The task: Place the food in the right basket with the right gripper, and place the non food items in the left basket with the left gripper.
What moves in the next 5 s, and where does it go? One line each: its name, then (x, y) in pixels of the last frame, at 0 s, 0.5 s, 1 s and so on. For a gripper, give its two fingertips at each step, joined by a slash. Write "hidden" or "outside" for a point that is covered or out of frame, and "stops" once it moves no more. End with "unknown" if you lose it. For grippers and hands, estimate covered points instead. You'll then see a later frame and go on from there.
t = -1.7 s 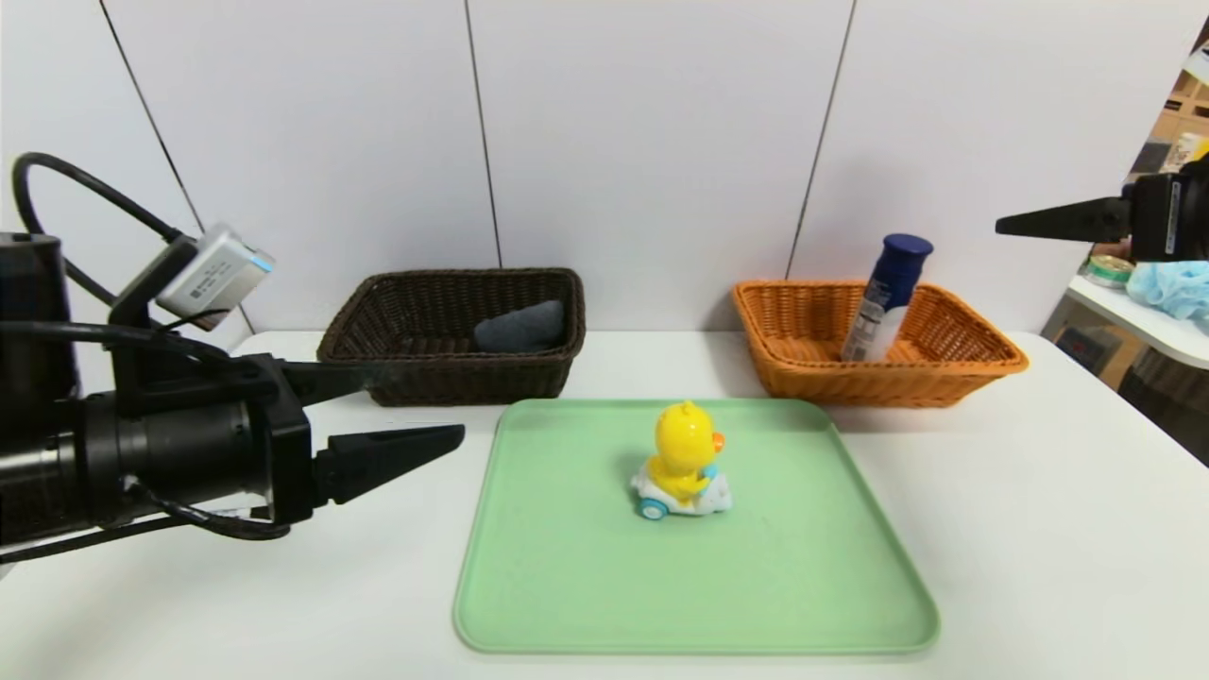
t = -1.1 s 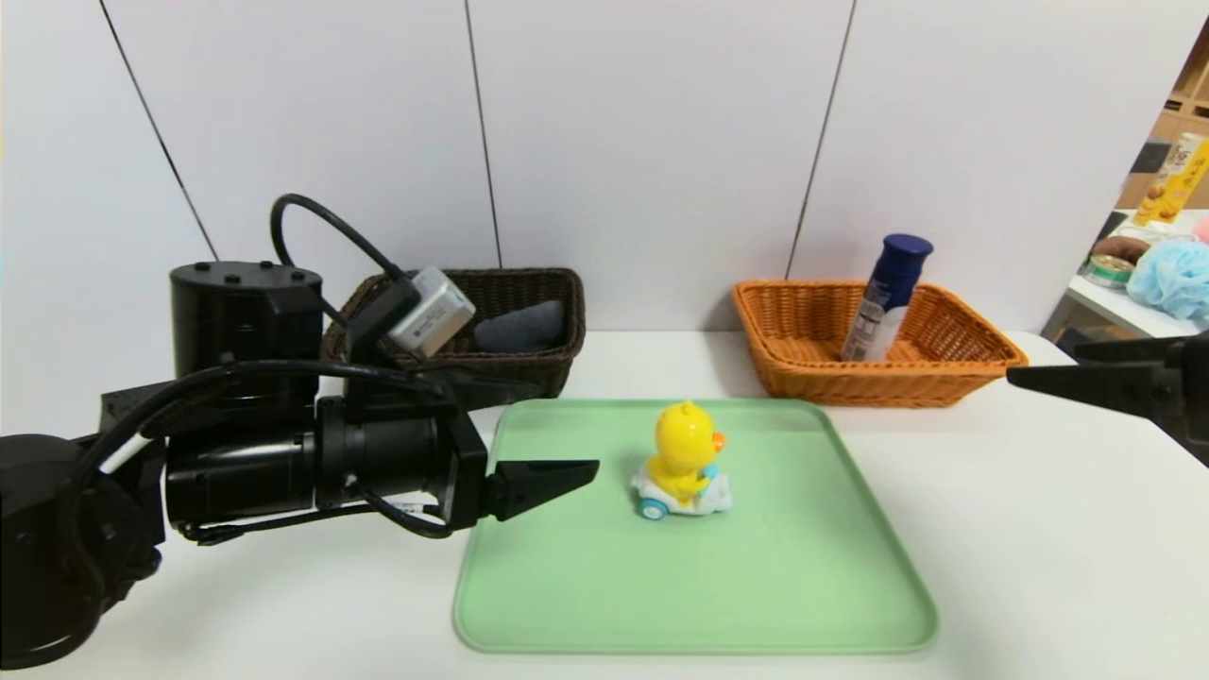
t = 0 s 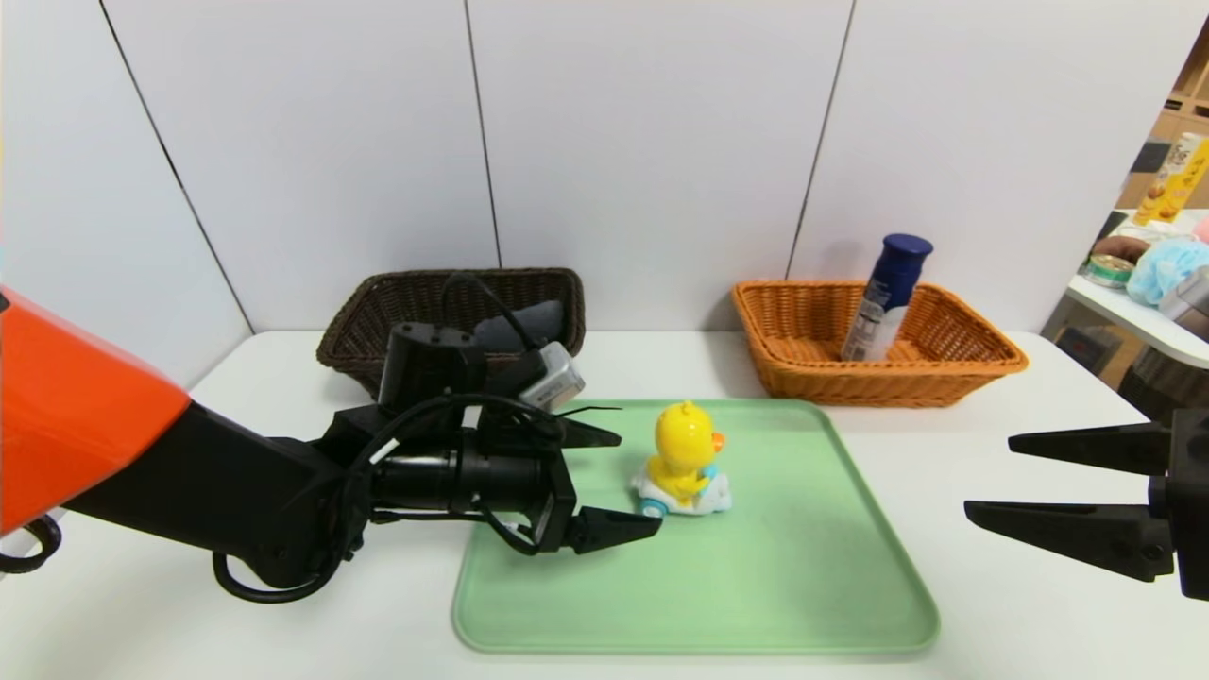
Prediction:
yellow duck toy on wheels: (682, 463) (682, 463) (682, 463) (682, 463) (684, 463) (686, 458) (688, 453) (688, 424) (648, 352) (545, 265) (452, 235)
robot's left gripper: (618, 443)/(657, 519) (643, 449)/(674, 528) (659, 444)/(688, 516) (675, 448)/(701, 519) (692, 435)/(718, 506) (699, 448)/(717, 495) (703, 449)/(715, 481) (705, 423)/(718, 454) (688, 366)/(705, 397) (560, 248)/(579, 267) (458, 248)/(477, 257)
robot's right gripper: (972, 500)/(1016, 436) (982, 507)/(1025, 441) (1001, 528)/(1043, 457) (1006, 524)/(1049, 455) (1005, 527)/(1048, 458) (1005, 525)/(1049, 457) (1006, 524)/(1050, 456) (1011, 522)/(1055, 455) (1020, 511)/(1065, 444) stops

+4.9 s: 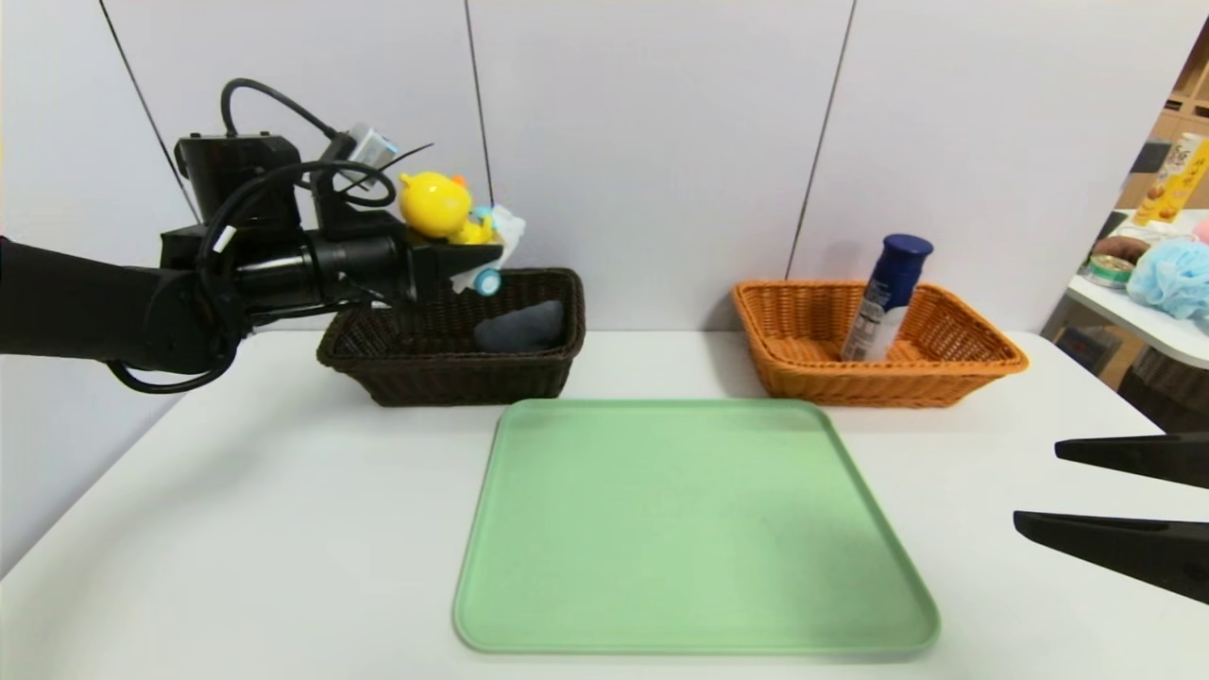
yellow duck toy on wheels: (455, 229) (443, 253) (431, 277) (423, 293) (424, 293) (424, 295) (425, 304) (432, 319) (438, 332) stops
robot's left gripper: (478, 236)/(497, 247) (432, 274)/(449, 281) (435, 293)/(452, 299) (437, 301)/(454, 307) (438, 301)/(455, 306) (438, 302)/(455, 307) (435, 309)/(453, 313) (426, 307)/(460, 314) (409, 261)/(450, 268) (362, 202)/(412, 211) (339, 239)/(390, 264)
robot's right gripper: (1022, 510)/(1064, 442) (1022, 511)/(1065, 443) (1022, 514)/(1065, 447) (1024, 519)/(1067, 451) (1025, 519)/(1068, 451) (1031, 525)/(1073, 455) (1039, 533)/(1080, 460) (1044, 534)/(1085, 460) (1053, 528)/(1093, 453) (1074, 502)/(1112, 429) (1077, 511)/(1110, 432)

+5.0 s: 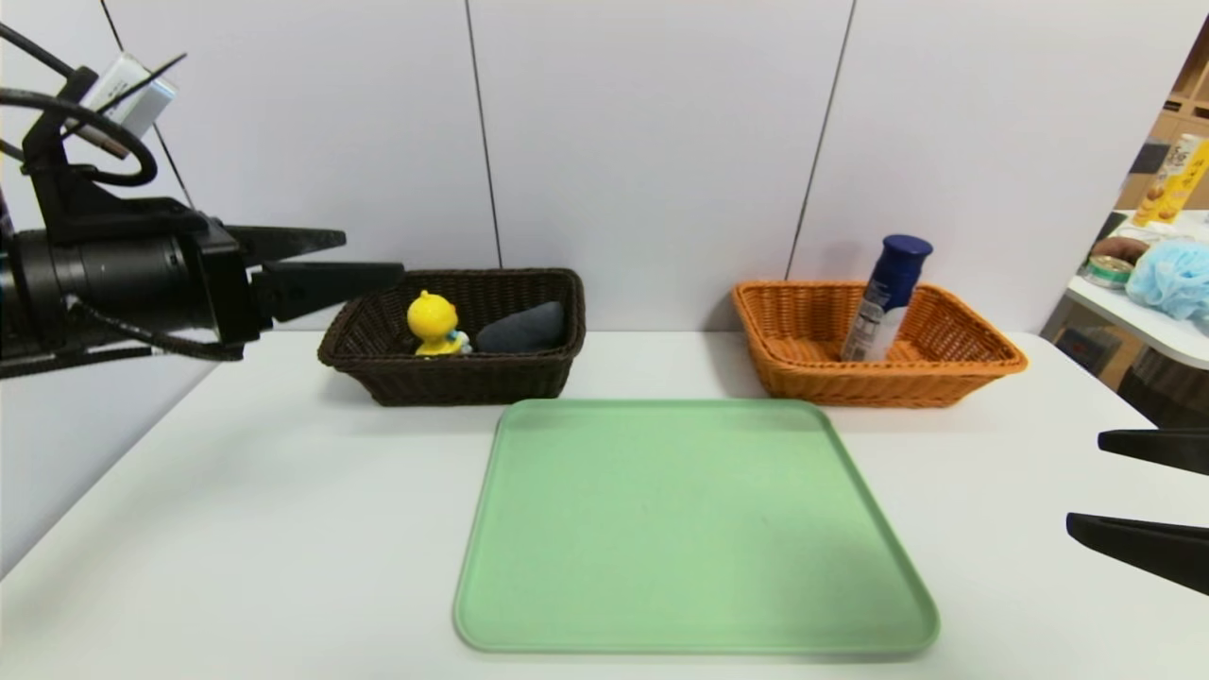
robot's left gripper: (339, 239)/(390, 264) (364, 378)/(405, 467) (240, 432)/(302, 522) (132, 507)/(211, 601) (108, 625)/outside (106, 671)/outside (92, 678)/outside outside outside outside outside
robot's right gripper: (1077, 511)/(1110, 432) (1113, 531)/(1155, 450) outside outside outside outside outside outside outside outside outside

